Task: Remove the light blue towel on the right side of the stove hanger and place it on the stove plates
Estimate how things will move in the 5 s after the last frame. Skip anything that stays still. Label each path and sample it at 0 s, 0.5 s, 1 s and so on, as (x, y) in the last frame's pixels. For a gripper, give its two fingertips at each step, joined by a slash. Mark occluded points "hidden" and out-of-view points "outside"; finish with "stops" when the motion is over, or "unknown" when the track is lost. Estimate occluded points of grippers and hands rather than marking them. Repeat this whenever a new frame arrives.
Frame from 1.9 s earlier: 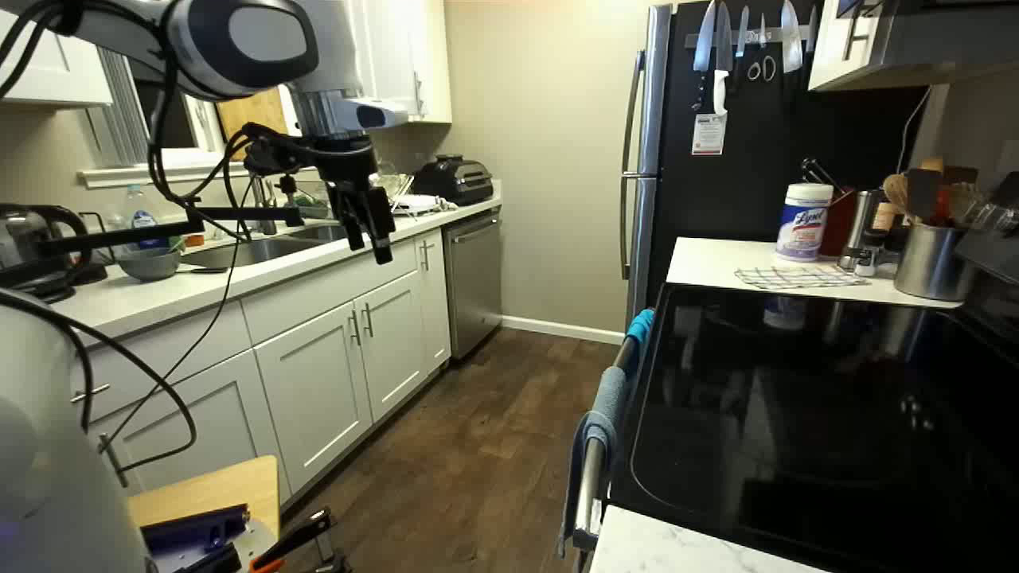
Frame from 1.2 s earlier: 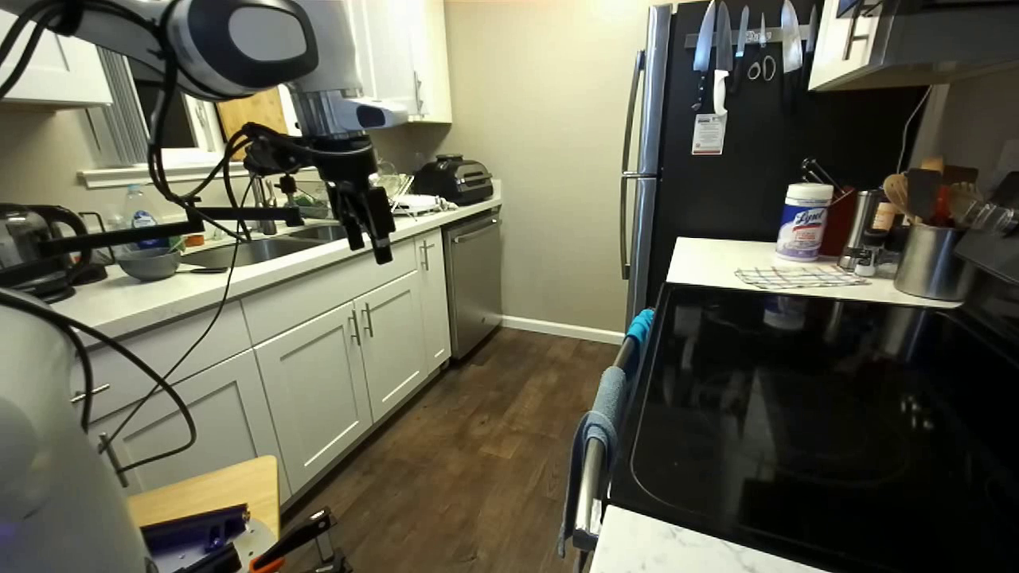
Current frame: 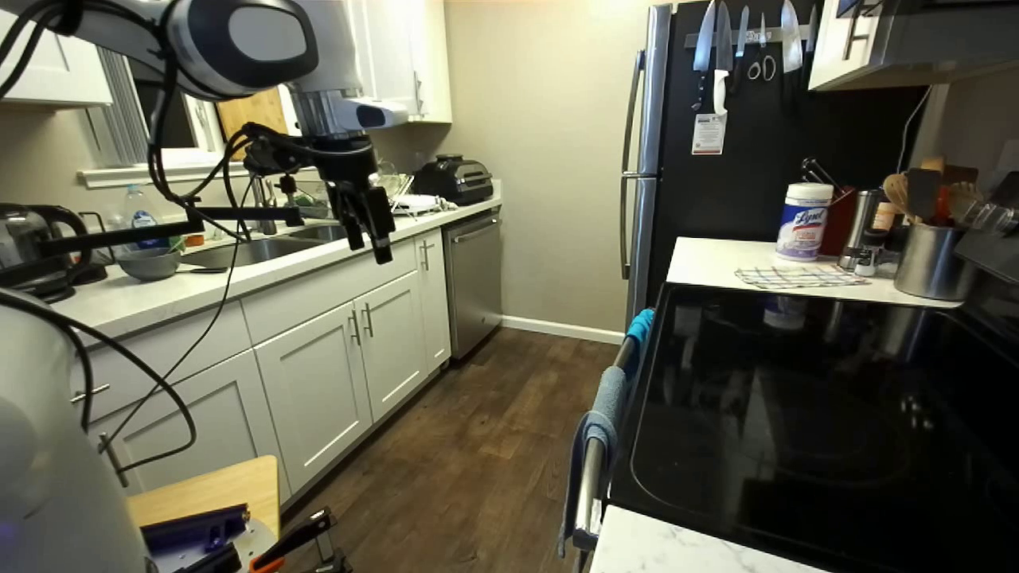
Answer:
gripper: (384, 263)/(360, 251) (406, 250)/(384, 237) (488, 230)/(459, 221) (557, 235)/(514, 229) (585, 251)/(534, 251) (604, 261)/(551, 263) (603, 261)/(551, 263) (607, 278)/(558, 279) (601, 318)/(555, 316) (606, 344)/(562, 342) (612, 369)/(568, 366)

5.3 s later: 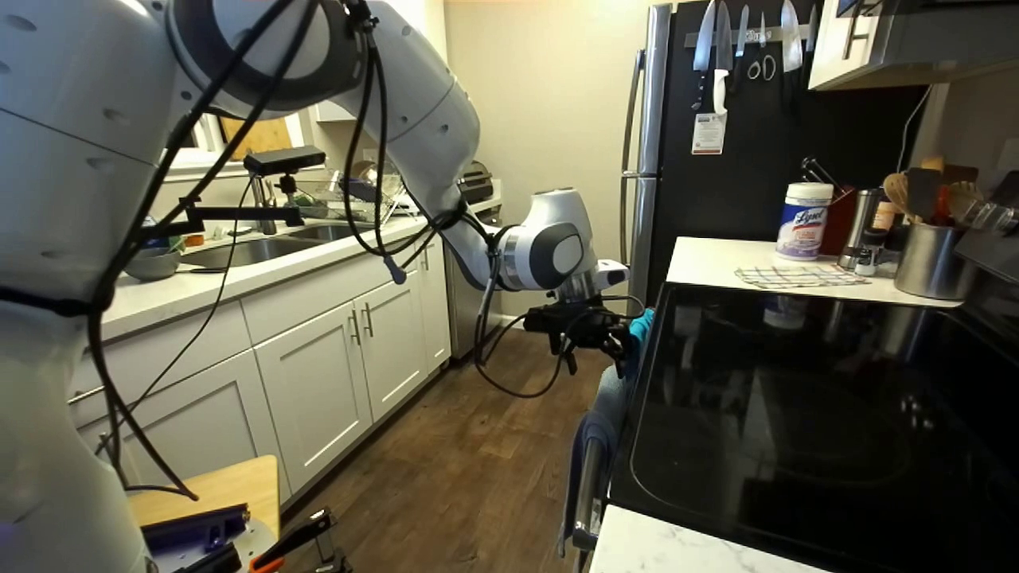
gripper: (620, 376)/(576, 373) (625, 385)/(582, 380) (623, 396)/(588, 392) (620, 392)/(604, 392) (620, 389)/(604, 391) (624, 371)/(610, 372) (631, 357)/(616, 358) (621, 357)/(591, 358) (615, 365)/(577, 365) (612, 381)/(573, 380) (616, 387)/(588, 386)

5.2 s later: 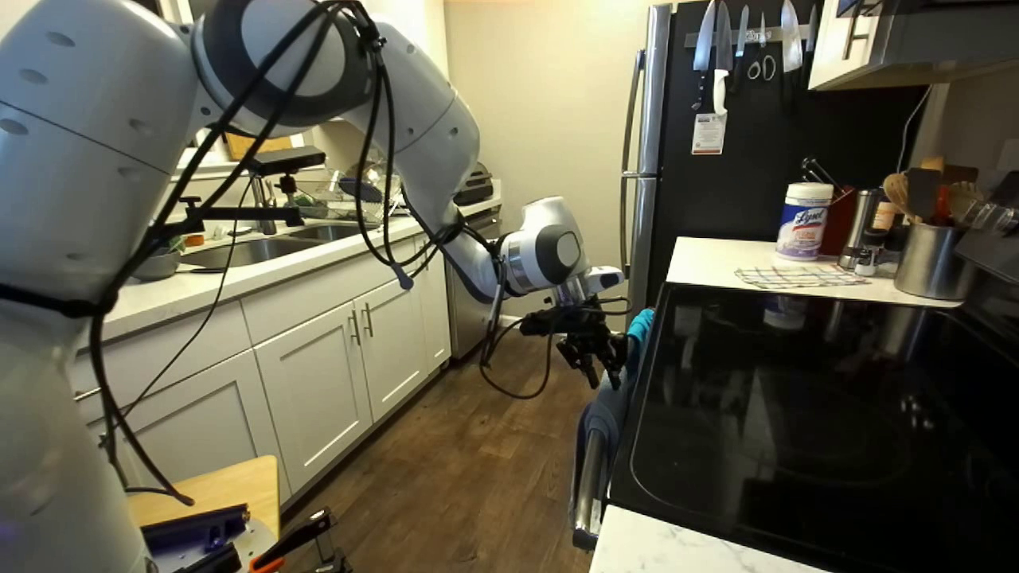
light blue towel: (600, 431) (601, 428) (602, 424) (605, 416) (608, 399) (611, 379) (615, 358) (631, 335) (642, 320) (647, 315) (651, 311)
gripper: (617, 387)/(597, 387) (610, 380)/(607, 380) (610, 379)/(608, 379) (619, 366)/(616, 366) (619, 350)/(617, 350) (622, 325)/(619, 324) (627, 289)/(625, 289) (646, 249)/(644, 250) (660, 230)/(658, 230) (676, 219)/(674, 220) (672, 225)/(670, 225)

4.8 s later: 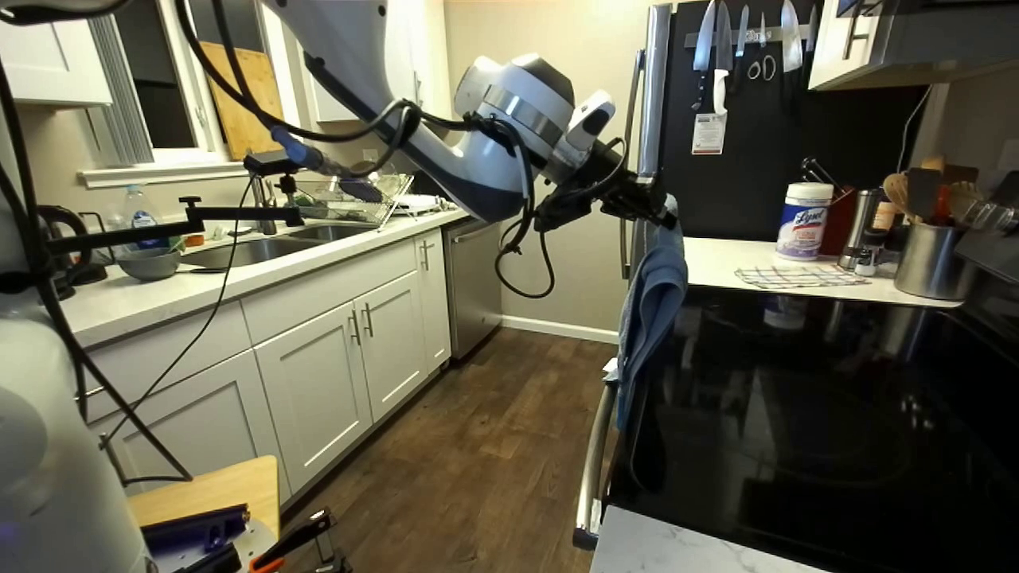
light blue towel: (650, 312) (654, 310) (660, 279) (665, 245) (651, 218) (668, 226) (685, 234) (702, 242) (714, 251) (712, 282) (721, 358)
gripper: (673, 224)/(671, 225) (679, 221)/(677, 221) (693, 197)/(691, 195) (689, 152)/(687, 151) (660, 121)/(659, 119) (650, 148)/(648, 146) (696, 170)/(695, 168) (739, 162)/(738, 160) (756, 162)/(755, 159) (725, 203)/(725, 188) (704, 229)/(704, 191)

